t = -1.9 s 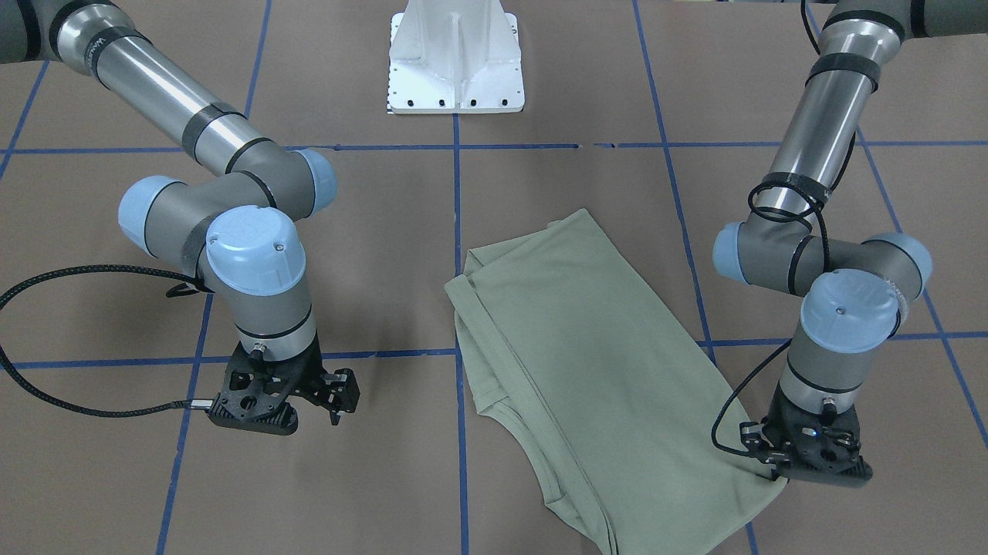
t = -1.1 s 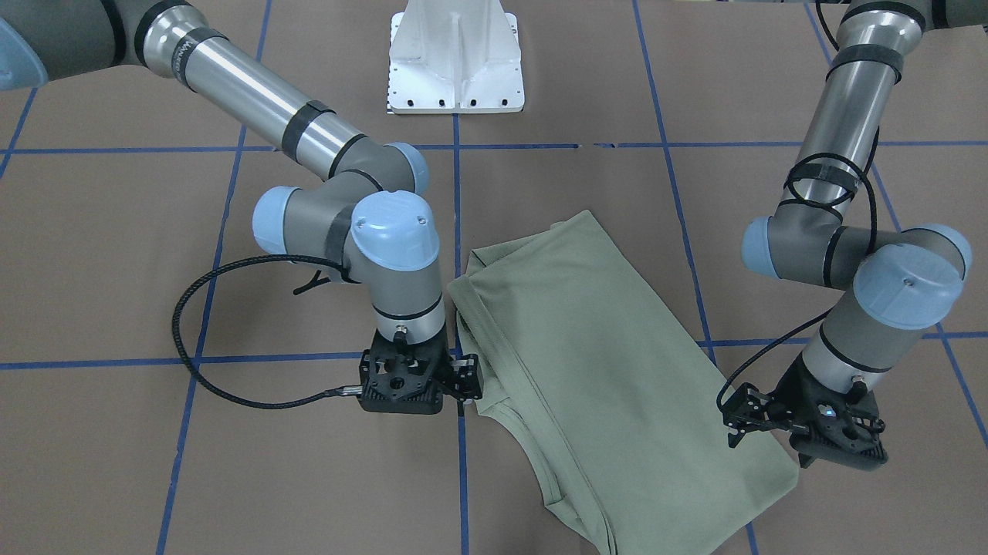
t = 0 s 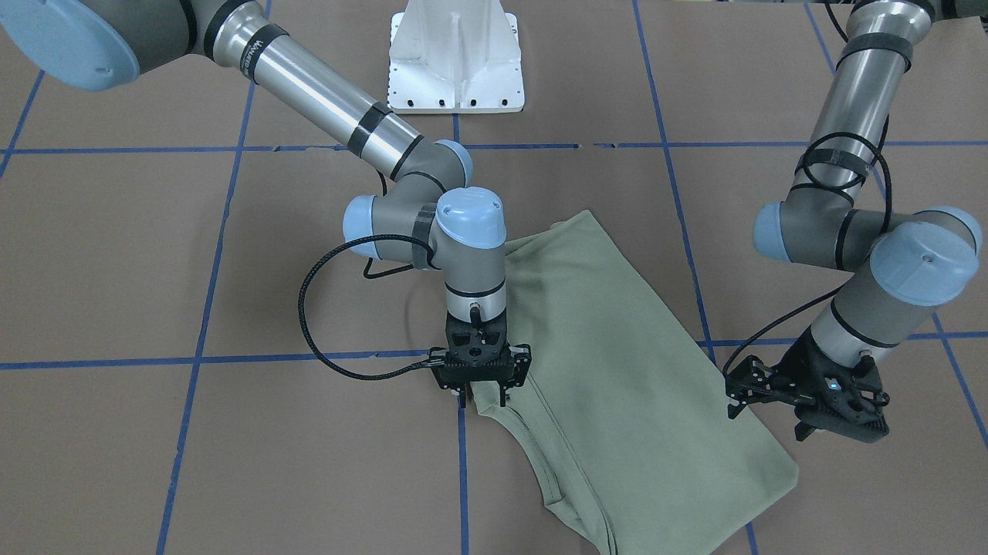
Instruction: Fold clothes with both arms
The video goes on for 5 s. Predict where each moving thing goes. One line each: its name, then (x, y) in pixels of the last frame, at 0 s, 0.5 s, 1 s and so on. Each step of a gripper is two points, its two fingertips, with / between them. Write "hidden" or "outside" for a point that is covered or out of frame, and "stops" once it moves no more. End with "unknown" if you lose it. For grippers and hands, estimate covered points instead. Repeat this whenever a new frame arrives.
olive green shirt: (611, 388) (611, 388) (611, 388) (580, 380) (523, 366) (466, 351) (452, 346) (446, 343) stops
robot's right gripper: (502, 404)/(463, 405) (490, 407)/(471, 407) (482, 407)/(480, 407) (485, 401)/(484, 401) (422, 363)/(421, 363) (354, 278)/(352, 279) (344, 254)/(339, 254) (374, 251)/(332, 251) (414, 210)/(357, 209) (430, 204)/(379, 208) (417, 200)/(367, 203)

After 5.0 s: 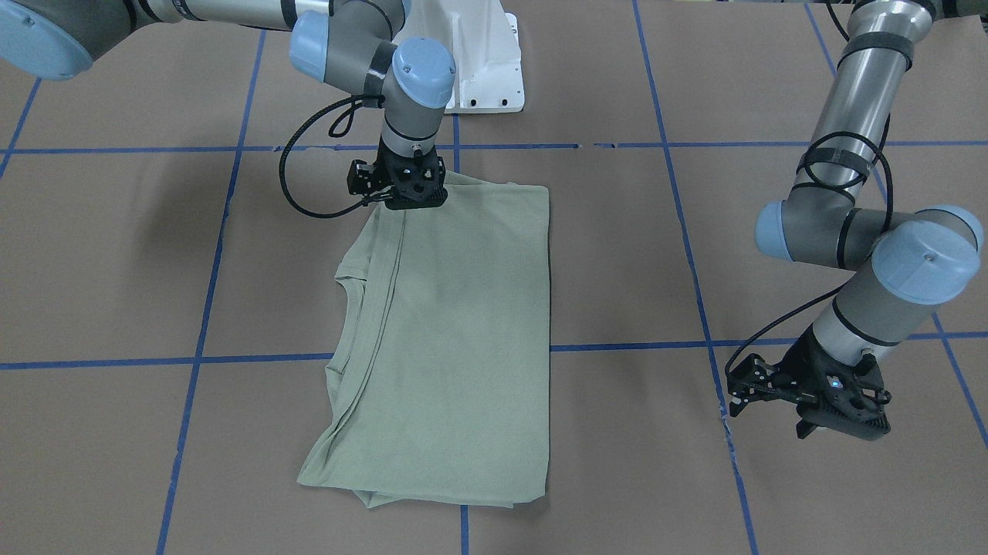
robot's right gripper: (416, 200)/(367, 203) (404, 201)/(356, 204) (351, 211)/(300, 213) (318, 208)/(264, 209) (338, 202)/(282, 204) (391, 240)/(336, 249) (380, 260)/(326, 268) (328, 273)/(272, 278) (288, 290)/(227, 296) (358, 280)/(302, 291) (396, 252)/(354, 262)

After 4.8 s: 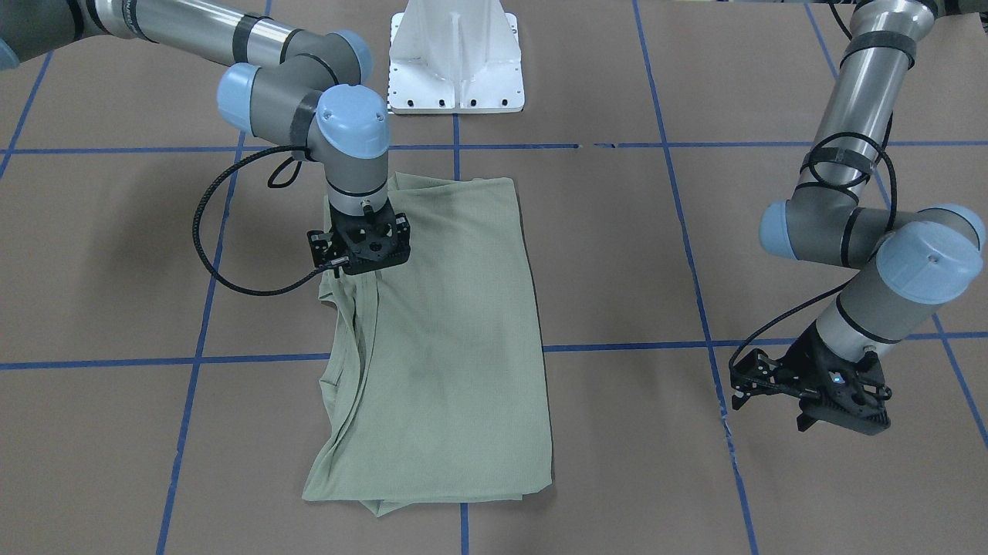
robot's right gripper: (386, 263)/(336, 274) (395, 250)/(357, 260) (374, 262)/(348, 269) (365, 265)/(349, 269) (358, 271)/(345, 274) (359, 272)/(346, 275) (357, 270)/(350, 272) (332, 279)/(332, 279) (298, 282)/(298, 282) (295, 288)/(277, 290) (354, 321)/(293, 329)

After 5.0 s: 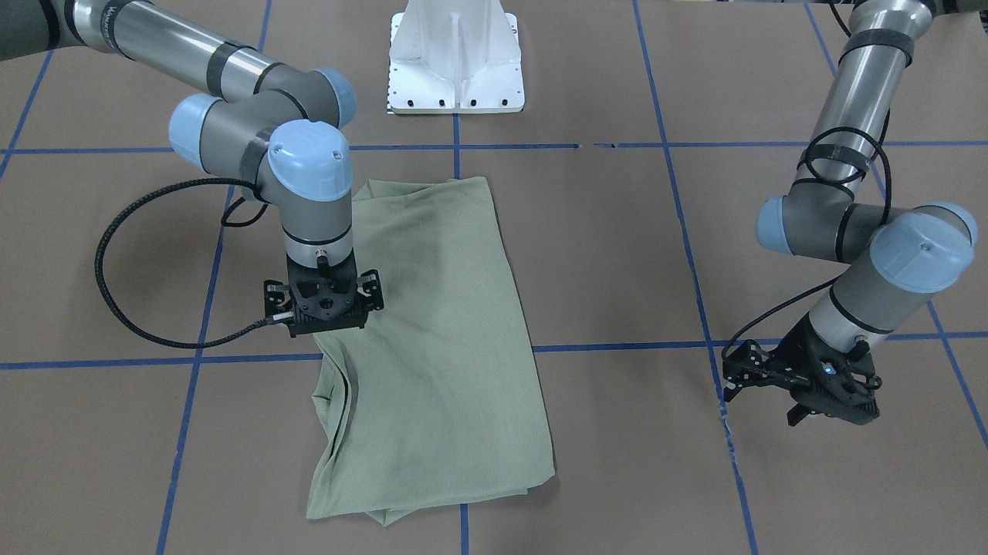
robot's left gripper: (786, 421)/(727, 399) (785, 421)/(726, 398) (784, 421)/(725, 398) (783, 421)/(724, 398) (783, 421)/(724, 398) (783, 421)/(724, 398) (782, 421)/(723, 398) (779, 420)/(720, 397) (709, 354)/(656, 338) (587, 245)/(544, 236) (520, 205)/(483, 205)
robot's right gripper: (356, 324)/(295, 333) (360, 367)/(298, 377) (314, 373)/(252, 385) (288, 381)/(223, 394) (348, 376)/(285, 387) (358, 378)/(297, 389) (328, 380)/(268, 394) (259, 392)/(196, 408) (281, 375)/(216, 389) (282, 320)/(224, 326) (298, 299)/(245, 302)

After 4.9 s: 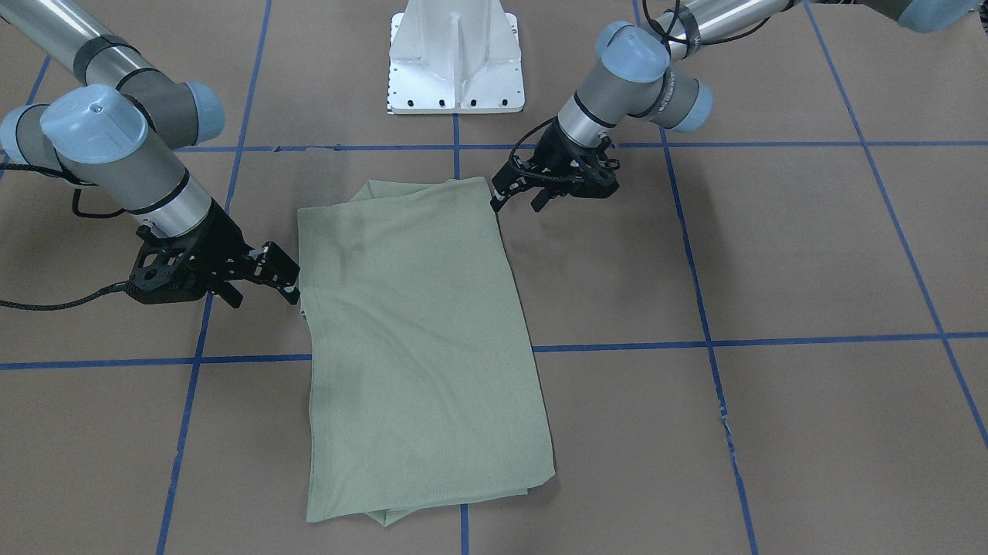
robot's left gripper: (530, 211)/(492, 209) (504, 195)/(469, 196) (493, 190)/(462, 191) (485, 193)/(461, 194) (485, 197)/(464, 198) (473, 195)/(469, 195) (470, 191)/(469, 191) (461, 179)/(460, 179) stops
robot's right gripper: (295, 300)/(243, 304) (300, 297)/(248, 301) (301, 297)/(249, 301) (300, 297)/(248, 300) (299, 296)/(247, 300) (300, 295)/(249, 298) (311, 273)/(269, 262) (329, 246)/(298, 226) (338, 237)/(309, 217) (342, 231)/(312, 209) (345, 227)/(316, 205)

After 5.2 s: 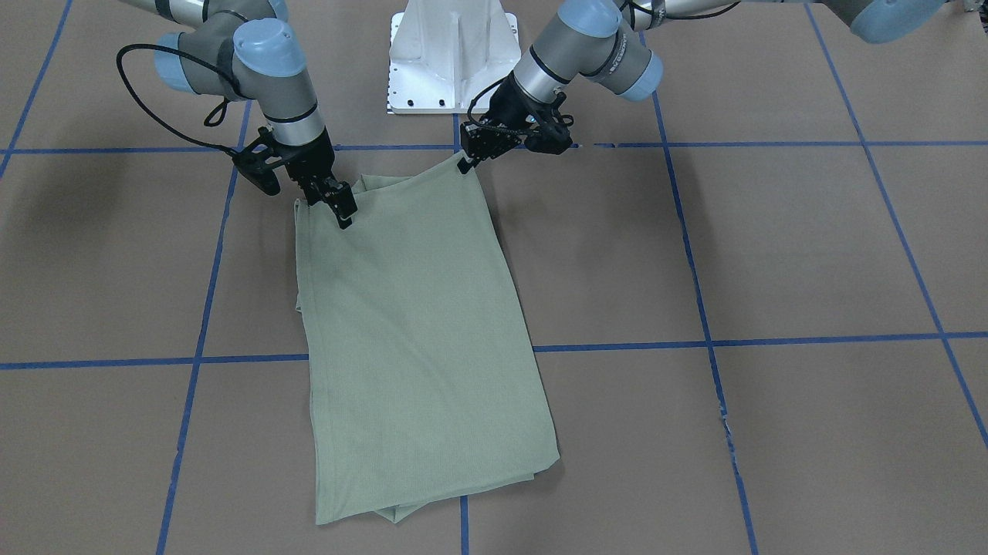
olive green shirt: (421, 344) (421, 344) (420, 323) (418, 291) (421, 249) (427, 229) (428, 262) (429, 288) stops
robot's left gripper: (461, 173)/(460, 173) (462, 174)/(461, 174) (460, 171)/(459, 171) (463, 144)/(462, 144) (489, 73)/(488, 72) (494, 127)/(493, 126) (518, 227)/(517, 227) (534, 283)/(533, 283) (529, 301)/(528, 301) (528, 314)/(526, 314) (548, 312)/(510, 310)
robot's right gripper: (346, 227)/(317, 205) (347, 225)/(327, 209) (344, 212)/(342, 211) (344, 170)/(343, 169) (348, 97)/(347, 96) (368, 125)/(367, 124) (372, 199)/(370, 197) (367, 259)/(365, 258) (377, 278)/(375, 277) (373, 292)/(371, 291) (383, 306)/(356, 291)

